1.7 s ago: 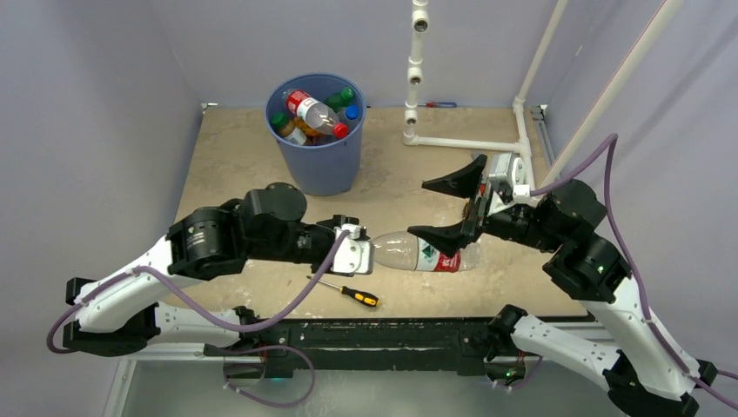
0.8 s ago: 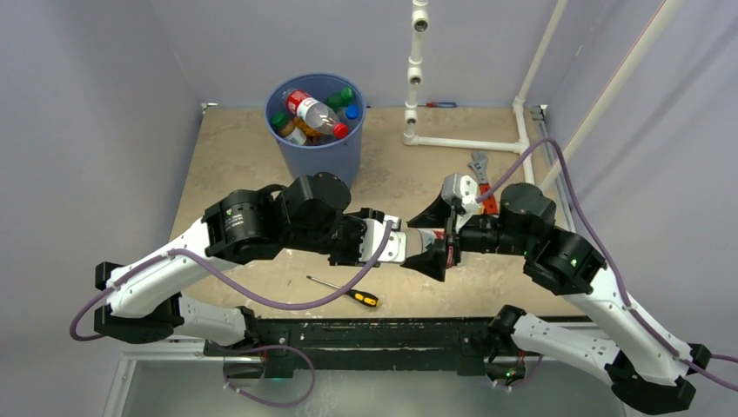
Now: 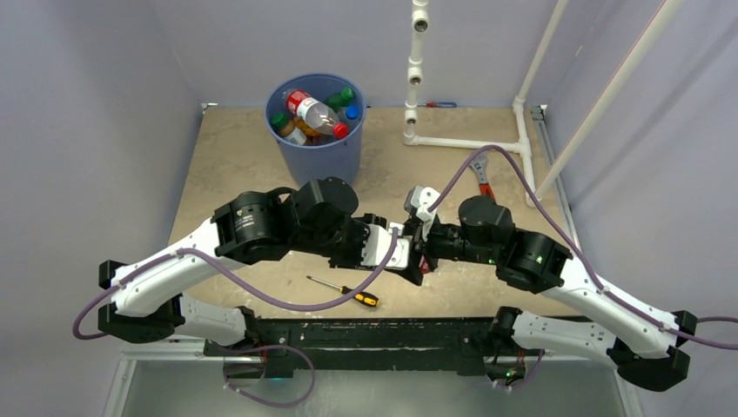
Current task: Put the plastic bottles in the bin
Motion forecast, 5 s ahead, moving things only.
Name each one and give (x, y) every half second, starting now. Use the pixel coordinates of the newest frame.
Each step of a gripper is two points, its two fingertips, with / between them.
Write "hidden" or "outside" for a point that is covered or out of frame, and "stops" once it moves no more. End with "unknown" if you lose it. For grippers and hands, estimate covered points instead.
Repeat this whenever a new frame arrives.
clear plastic bottle with red cap: (408, 250) (407, 251) (405, 252) (404, 248) (403, 244) (408, 225) (408, 192) (343, 137) (298, 102) (291, 106) (287, 109)
robot's left gripper: (377, 243)/(375, 258) (384, 245)/(382, 260) (373, 242)/(371, 258) (365, 239)/(365, 255) (366, 236)/(365, 252) (369, 211)/(371, 254) (249, 143)/(296, 185) (217, 179)/(265, 188) (179, 191)/(220, 187) (196, 192)/(241, 189) (201, 192)/(245, 190)
robot's right gripper: (384, 264)/(396, 231) (388, 265)/(402, 225) (386, 272)/(399, 231) (386, 262)/(403, 223) (383, 252)/(394, 226) (387, 243)/(395, 226) (394, 193)/(407, 178) (313, 115)/(328, 106) (281, 92)/(295, 84) (282, 109)/(296, 102) (277, 107)/(305, 93)

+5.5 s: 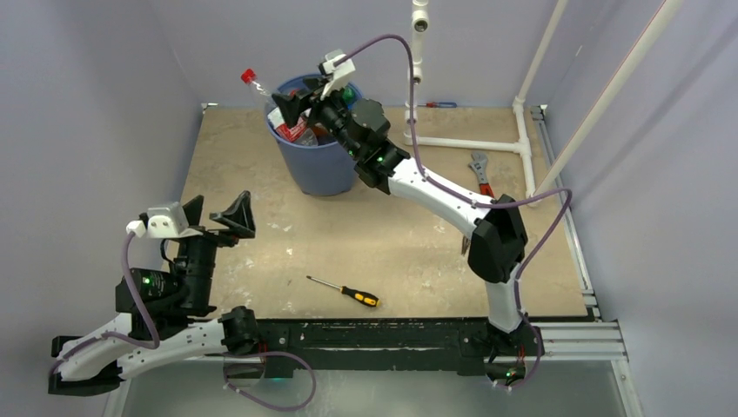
clear plastic bottle with red cap: (283, 112) (283, 111) (284, 111) (286, 111) (288, 112) (288, 112) (289, 111) (293, 108) (296, 105) (299, 108) (298, 111)
robot's left gripper: (203, 192)/(247, 189) (224, 186)/(272, 185) (218, 177)/(267, 173) (228, 119)/(283, 112) (195, 72)/(241, 55) (227, 98)/(254, 78) (248, 88)/(271, 74) (269, 84)/(278, 79) (279, 61)/(284, 59) (288, 80)/(292, 78) (280, 95)/(306, 84)
robot's right gripper: (273, 95)/(302, 79) (268, 120)/(294, 102) (279, 117)/(296, 105) (302, 91)/(337, 70) (399, 164)/(429, 144) (406, 193)/(432, 174) (403, 199)/(428, 180) (407, 199)/(432, 182) stops

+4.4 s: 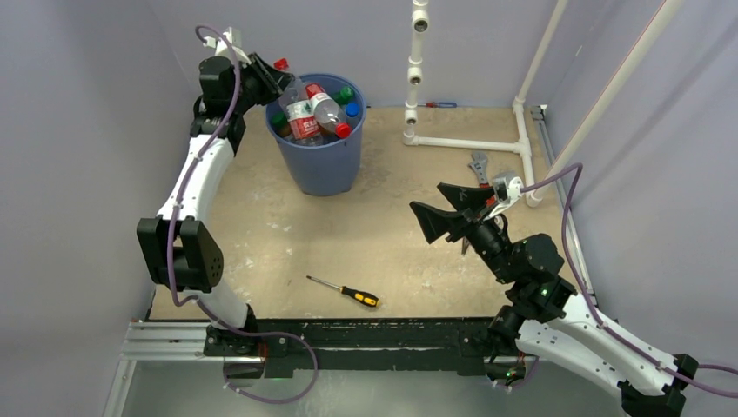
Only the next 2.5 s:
robot's left gripper: (287, 79)/(291, 77) (283, 95)/(306, 85) (260, 84)/(291, 73) (235, 111)/(272, 98) (210, 173)/(244, 150) (219, 199)/(253, 179)
robot's right gripper: (412, 200)/(437, 183) (411, 200)/(437, 183) (414, 200)/(440, 184) (420, 197)/(450, 184) (437, 174)/(465, 183) (425, 178)/(458, 187)

